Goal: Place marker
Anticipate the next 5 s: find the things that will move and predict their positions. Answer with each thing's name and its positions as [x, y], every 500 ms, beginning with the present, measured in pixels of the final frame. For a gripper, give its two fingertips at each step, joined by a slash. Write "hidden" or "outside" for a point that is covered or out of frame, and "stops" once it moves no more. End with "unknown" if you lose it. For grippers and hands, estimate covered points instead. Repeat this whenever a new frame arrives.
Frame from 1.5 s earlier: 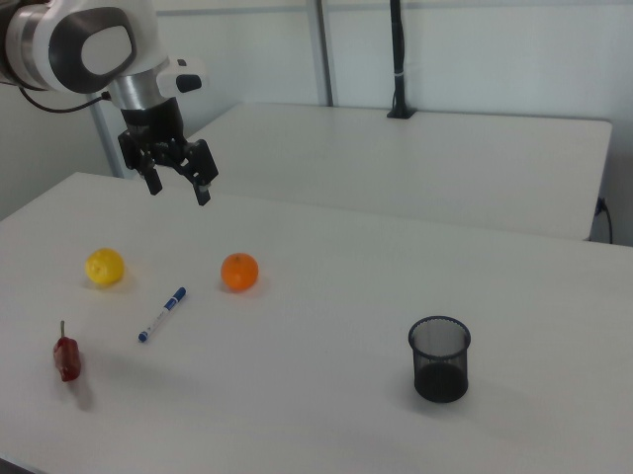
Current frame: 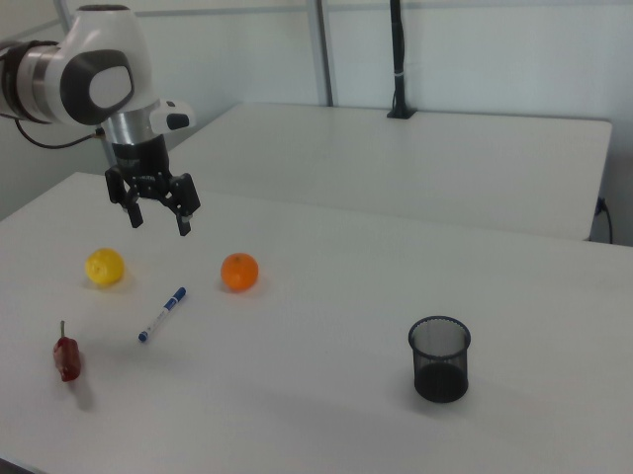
blue and white marker: [162, 315] [162, 315] [162, 315] [162, 315] [162, 315] [164, 314] [166, 309] [170, 269] [160, 243] [159, 225] [199, 223]
gripper: [186, 233]/[143, 226] [185, 254]/[143, 248] [190, 270]/[151, 266] [192, 292]/[158, 286] [189, 305]/[160, 300] [180, 308]/[171, 307] [181, 304]/[175, 303] [187, 262]/[181, 260] [174, 235]/[167, 232] [175, 217]/[168, 214] [209, 207]/[202, 204]

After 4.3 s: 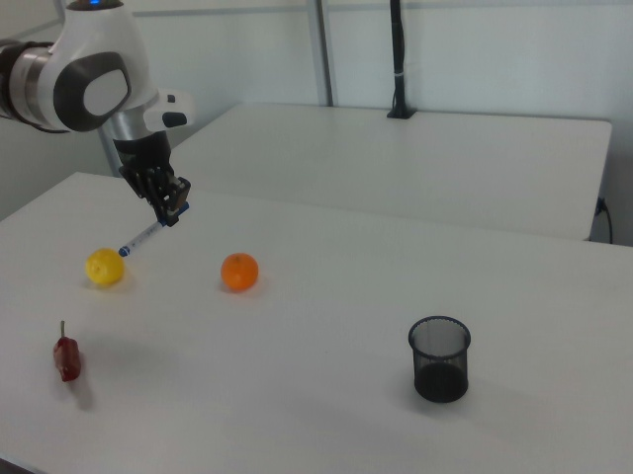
blue and white marker: [154, 229] [164, 221] [247, 226] [334, 233] [420, 239] [439, 274] [454, 309] [447, 349] [441, 349] stops
gripper: [175, 223]/[168, 220] [182, 214]/[175, 211] [255, 196]/[247, 193] [352, 203]/[345, 199] [439, 223]/[431, 219] [480, 259]/[472, 255] [473, 292]/[466, 288] [469, 305]/[456, 299] [478, 302]/[438, 280] [434, 267]/[393, 240] [326, 203]/[288, 172]

